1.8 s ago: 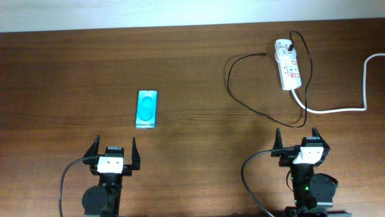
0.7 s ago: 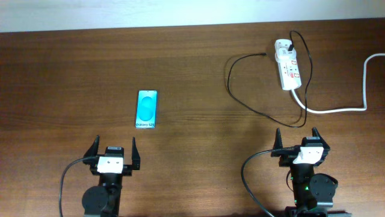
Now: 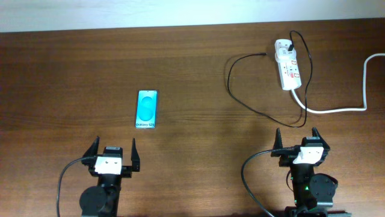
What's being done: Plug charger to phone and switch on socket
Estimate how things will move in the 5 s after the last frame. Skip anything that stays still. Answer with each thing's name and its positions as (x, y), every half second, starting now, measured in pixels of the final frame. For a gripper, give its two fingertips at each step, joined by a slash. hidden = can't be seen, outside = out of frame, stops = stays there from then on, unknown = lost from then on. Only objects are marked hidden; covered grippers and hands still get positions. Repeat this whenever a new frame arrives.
blue Galaxy smartphone: (146, 109) (146, 109) (146, 109) (146, 109) (146, 109) (146, 109) (146, 109) (146, 109) (146, 109) (146, 109) (165, 108)
robot's left gripper: (99, 138)/(133, 140) (104, 141)/(139, 146) (107, 118)/(142, 125) (113, 119)/(147, 127) (124, 107)/(152, 107) (125, 103)/(152, 104) (136, 105)/(161, 108) (134, 109)/(159, 108) (138, 110)/(155, 110) (136, 113)/(155, 114) (155, 109)/(172, 107)

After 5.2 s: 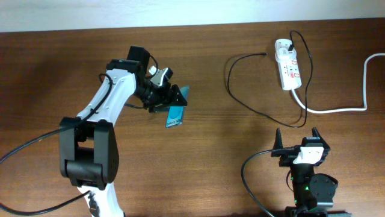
blue Galaxy smartphone: (177, 107) (185, 100) (189, 98) (193, 96) (189, 93) (177, 94) (165, 95) (153, 95) (149, 89) (149, 84) (147, 79)
robot's left gripper: (171, 109)/(185, 104) (184, 102)/(195, 90) (185, 102)/(195, 89) (191, 102)/(199, 87) (185, 99)/(196, 86) (177, 78)/(191, 69) (163, 101)/(180, 92) (144, 101)/(163, 91) (140, 95)/(160, 84) (140, 91)/(157, 77) (140, 88)/(154, 70)
robot's right gripper: (279, 130)/(312, 129) (279, 130)/(312, 130) (279, 130)/(312, 129) (279, 130)/(312, 129) (254, 139)/(271, 134) (237, 163)/(246, 151) (256, 159)/(279, 151) (257, 151)/(278, 141) (249, 139)/(264, 132) (248, 136)/(261, 120) (190, 132)/(194, 108)

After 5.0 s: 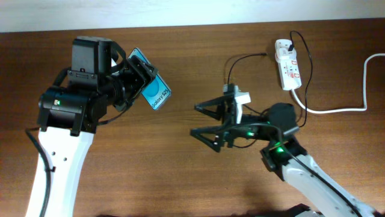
robot's left gripper: (140, 88)/(154, 70) (139, 88)/(153, 70) (139, 88)/(153, 69) (138, 90)/(153, 71) (138, 90)/(153, 72) (138, 90)/(153, 72) (138, 90)/(153, 72) (138, 90)/(153, 72) (137, 90)/(152, 72) (137, 90)/(151, 71) (135, 95)/(155, 68)
robot's right gripper: (190, 132)/(194, 108) (169, 110)/(185, 94) (151, 99)/(168, 83) (151, 97)/(166, 82) (151, 97)/(162, 88) (154, 94)/(163, 87) (151, 94)/(160, 88) (152, 90)/(158, 87) (148, 89)/(153, 87) (150, 88)/(150, 88) (148, 89)/(148, 89)

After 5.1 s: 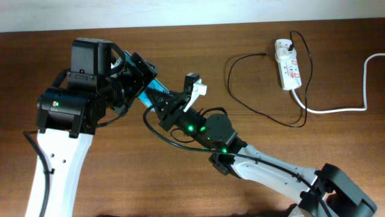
blue Galaxy smartphone: (143, 80) (154, 96) (188, 112) (201, 117) (204, 113) (189, 102) (178, 97) (176, 97) stops
robot's left gripper: (135, 95)/(155, 68) (126, 93)/(155, 77) (94, 119)/(132, 112) (99, 122)/(136, 116) (138, 126)/(162, 106) (160, 115)/(173, 89) (164, 111)/(168, 88) (167, 100)/(169, 86) (167, 97)/(168, 89) (172, 96)/(172, 92) (172, 95)/(172, 94)
robot's right gripper: (148, 89)/(148, 89) (160, 96)/(160, 96) (193, 119)/(194, 118) (209, 121)/(209, 121) (210, 120)/(210, 121) (189, 102)/(189, 102) (185, 100)/(185, 100) (184, 100)/(184, 101) stops

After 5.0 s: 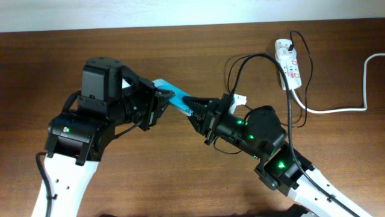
blue Galaxy smartphone: (174, 97) (172, 94) (169, 95) (167, 99) (166, 101) (160, 99) (153, 97) (152, 96) stops
black charger cable: (275, 83) (275, 83) (275, 83) (275, 83) (275, 83) (275, 83) (275, 83) (275, 83) (276, 83) (280, 83) (290, 84)
robot's left gripper: (172, 95)/(172, 94) (170, 88)/(170, 87) (168, 94)/(169, 93) (166, 94)/(167, 94) (166, 98)/(166, 98) (160, 96)/(161, 96) (151, 94)/(152, 94) stops
robot's right gripper: (183, 99)/(182, 104) (188, 100)/(187, 117) (217, 114)/(230, 131) (293, 144)/(328, 162) (259, 95)/(294, 113) (241, 45)/(261, 60) (250, 49)/(262, 64) (244, 51)/(249, 58) (258, 49)/(263, 57) (258, 54)/(260, 57) (260, 54)/(260, 54)

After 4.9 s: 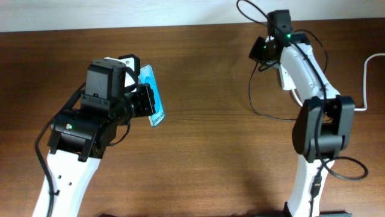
blue Galaxy smartphone: (151, 96) (148, 91) (144, 91) (142, 93) (142, 94) (142, 95) (148, 94) (157, 90) (156, 84) (155, 77) (155, 73)
black charger cable: (290, 82) (288, 93) (287, 99) (287, 99) (287, 99) (287, 100) (288, 101) (286, 102) (274, 102) (263, 102) (256, 102)
robot's left gripper: (150, 93)/(151, 93) (150, 90)/(151, 90) (140, 87)/(141, 87) (140, 91)/(141, 91) (140, 93)/(141, 93) (140, 93)/(141, 93) (141, 93)/(142, 93) (158, 88)/(158, 87) (149, 67)/(150, 67) (153, 69)/(153, 69) (155, 70)/(155, 69)
robot's right gripper: (257, 57)/(258, 57) (242, 76)/(242, 76) (211, 117)/(223, 117) (218, 106)/(230, 110) (217, 109)/(223, 115) (218, 109)/(221, 111) (225, 116)/(225, 116) (232, 128)/(233, 128) (215, 138)/(215, 138) (186, 135)/(185, 135) (180, 122)/(180, 122)

